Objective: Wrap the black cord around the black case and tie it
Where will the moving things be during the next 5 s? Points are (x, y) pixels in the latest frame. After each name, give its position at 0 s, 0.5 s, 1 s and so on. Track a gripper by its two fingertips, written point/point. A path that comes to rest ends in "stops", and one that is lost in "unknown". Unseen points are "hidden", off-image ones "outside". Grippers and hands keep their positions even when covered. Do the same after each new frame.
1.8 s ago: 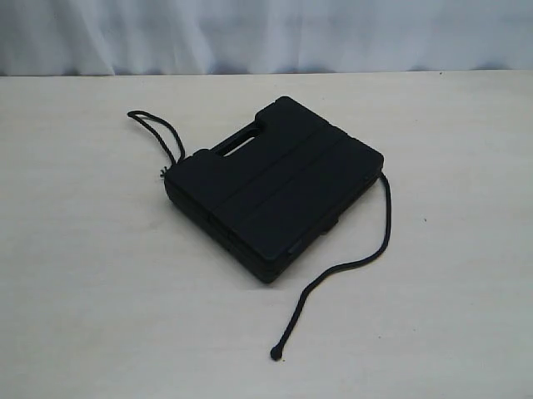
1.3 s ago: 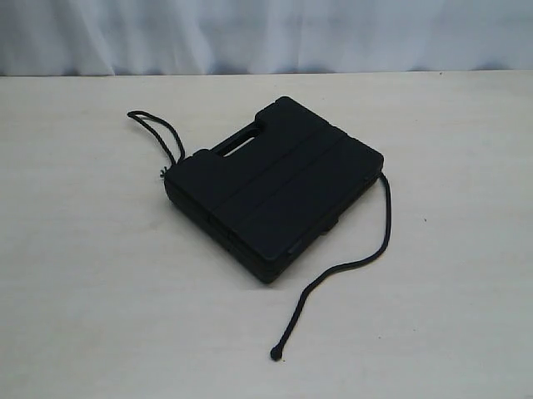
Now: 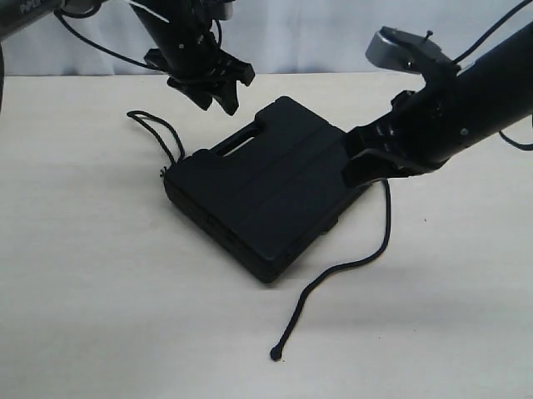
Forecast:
black plastic case: (273, 186) (273, 186) (273, 186) (272, 181) (265, 157) (250, 130) (250, 125) (257, 128) (236, 113) (221, 98) (229, 81)
black cord with knotted loop: (273, 204) (273, 204) (273, 204) (273, 203) (273, 202) (264, 189) (260, 184) (268, 185) (274, 190) (278, 195) (281, 201)
robot's left gripper: (212, 107)/(237, 112) (220, 105)/(243, 108) (227, 116)/(248, 125) (221, 148)/(242, 156) (233, 136)/(244, 139) (207, 85)/(221, 83) (218, 82)/(232, 78) (225, 88)/(239, 83) (228, 49)/(243, 41) (243, 23)/(257, 12) (229, 13)/(244, 3)
robot's right gripper: (345, 178)/(348, 178) (341, 186)/(343, 186) (341, 181)/(344, 181) (341, 181)/(344, 181) (341, 181)/(344, 181) (341, 181)/(344, 181) (373, 145)/(384, 145) (365, 201)/(386, 200) (382, 222)/(385, 222) (389, 233)/(393, 233) (398, 247)/(401, 246)

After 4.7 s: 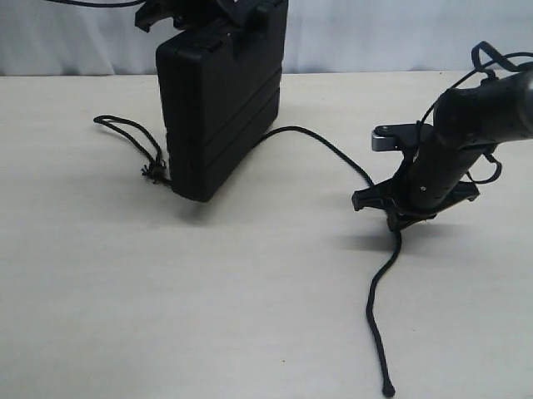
black plastic case: (222, 94) (233, 72) (274, 101) (274, 103) (273, 104) (273, 106) (275, 107) (277, 108) (280, 110) stops
black cord with knotted loop: (279, 197) (283, 204) (286, 210) stops
robot's left gripper: (231, 27)/(245, 18) (250, 9)/outside (290, 39)/(301, 25) (304, 45)/(310, 34) (276, 31)/(281, 19) (296, 38)/(302, 26) (299, 40)/(304, 28) (300, 44)/(306, 32) (302, 44)/(308, 32) (298, 52)/(309, 30) (219, 2)/outside
robot's right gripper: (391, 236)/(395, 236) (401, 253)/(405, 253) (413, 256)/(417, 257) (414, 257)/(418, 258) (408, 256)/(422, 258) (385, 142)/(431, 146) (296, 108)/(351, 106) (244, 105)/(326, 107) (235, 109)/(317, 113) (262, 123)/(312, 124) (267, 127)/(317, 118)

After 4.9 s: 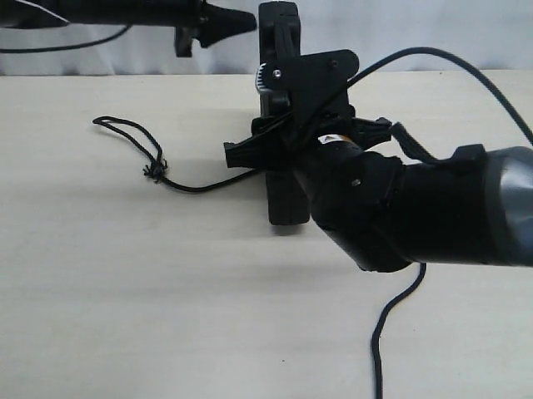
black plastic case: (284, 113) (273, 114) (273, 114) (272, 114) (276, 114) stops
black cord with knotted loop: (288, 210) (288, 210) (288, 210) (288, 210) (289, 209) (302, 199) (314, 192) (299, 207) (281, 224) stops
robot's left gripper: (254, 15)/outside (113, 123)/(137, 121) (151, 150)/(176, 152) (149, 170)/(174, 166) (163, 161)/(168, 160) (162, 134)/(164, 135) (183, 128)/(183, 129) (171, 130)/(171, 130) (135, 134)/(167, 135) (115, 220)/(154, 201) (147, 227)/(178, 199)
robot's right gripper: (269, 125)/(318, 118) (259, 137)/(307, 121) (257, 137)/(304, 121) (255, 139)/(302, 122) (259, 142)/(306, 128) (274, 151)/(320, 136) (287, 153)/(331, 139) (303, 163)/(344, 150) (303, 164)/(344, 151) (300, 166)/(340, 152) (298, 168)/(338, 154)

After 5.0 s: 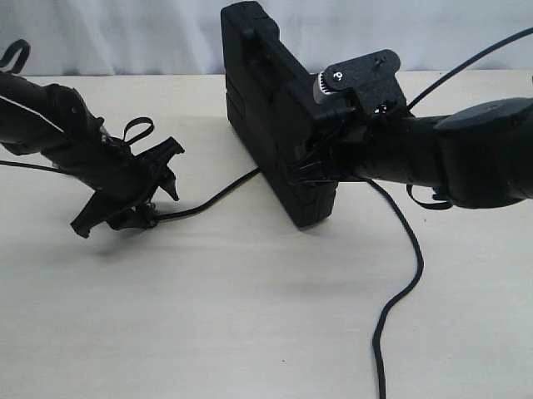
black plastic case: (278, 115) (278, 115) (278, 115) (278, 115) (278, 115) (271, 117) stops
black cord with knotted loop: (281, 223) (281, 222) (281, 222) (286, 210) (301, 202) (313, 201) (289, 244) (282, 254) (282, 254) (282, 252) (283, 234)
robot's left gripper: (147, 227)/(178, 199) (130, 214)/(161, 188) (146, 211)/(149, 209) (144, 179)/(148, 180) (162, 166)/(162, 167) (201, 181)/(201, 181) (191, 167)/(191, 167) (179, 158)/(180, 158) (179, 230)/(179, 230) (195, 305)/(195, 305) (106, 197)/(107, 197)

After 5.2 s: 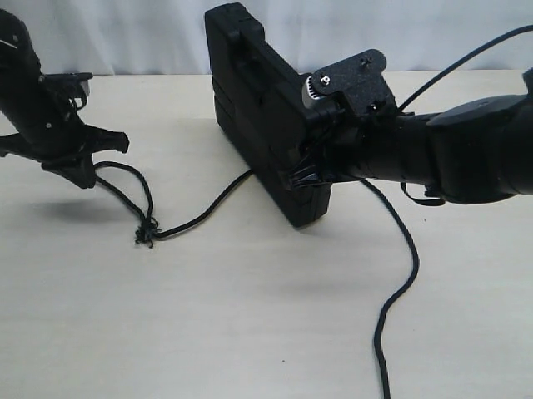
black plastic case: (268, 116) (268, 116) (268, 116) (269, 116) (269, 116) (272, 115) (283, 114) (294, 114) (281, 118) (263, 122) (259, 127)
black cord with knotted loop: (283, 227) (283, 227) (283, 227) (284, 227) (285, 226) (290, 218) (299, 210) (307, 202) (313, 196) (315, 189) (315, 186)
robot's left gripper: (94, 184)/(94, 184) (128, 202)/(129, 201) (121, 207)/(150, 191) (131, 231)/(162, 212) (160, 219)/(164, 217) (160, 193)/(164, 194) (148, 166)/(152, 168) (176, 154)/(177, 158) (204, 138)/(206, 141) (213, 114)/(215, 117) (216, 107)/(218, 109)
robot's right gripper: (292, 163)/(331, 147) (292, 163)/(331, 147) (292, 163)/(331, 147) (292, 164)/(330, 148) (291, 164)/(330, 148) (292, 162)/(331, 148) (309, 144)/(349, 125) (316, 152)/(356, 131) (306, 158)/(342, 134) (300, 175)/(334, 148) (285, 180)/(336, 137)

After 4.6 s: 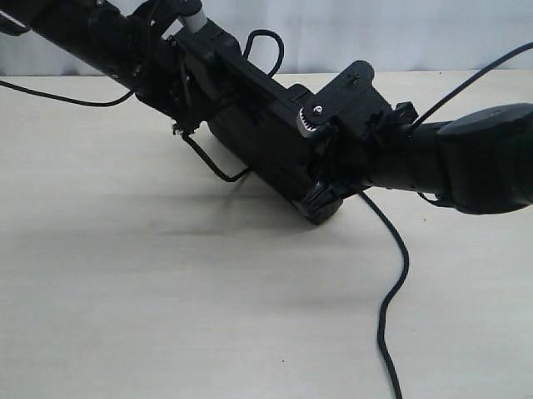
black plastic case: (260, 122) (259, 128) (258, 131) (258, 131) (256, 130) (234, 164) (215, 195) (215, 195) (218, 194) stops
black cord with knotted loop: (315, 187) (315, 186) (315, 185) (315, 185) (313, 183) (308, 191) (302, 199) (302, 198) (305, 198) (309, 199) (309, 199)
robot's left gripper: (215, 112)/(217, 115) (216, 106)/(218, 109) (216, 106)/(218, 109) (217, 110)/(219, 112) (206, 106)/(210, 111) (140, 64)/(152, 84) (202, 140)/(206, 160) (208, 161)/(213, 178) (209, 165)/(212, 172) (206, 145)/(207, 152) (205, 144)/(206, 152)
robot's right gripper: (299, 176)/(333, 148) (285, 172)/(338, 127) (292, 29)/(351, 30) (269, 59)/(304, 68) (256, 64)/(259, 65) (255, 69)/(258, 70) (254, 73)/(256, 74) (254, 74)/(256, 75) (251, 74)/(261, 77) (404, 221)/(414, 196) (388, 292)/(368, 257)

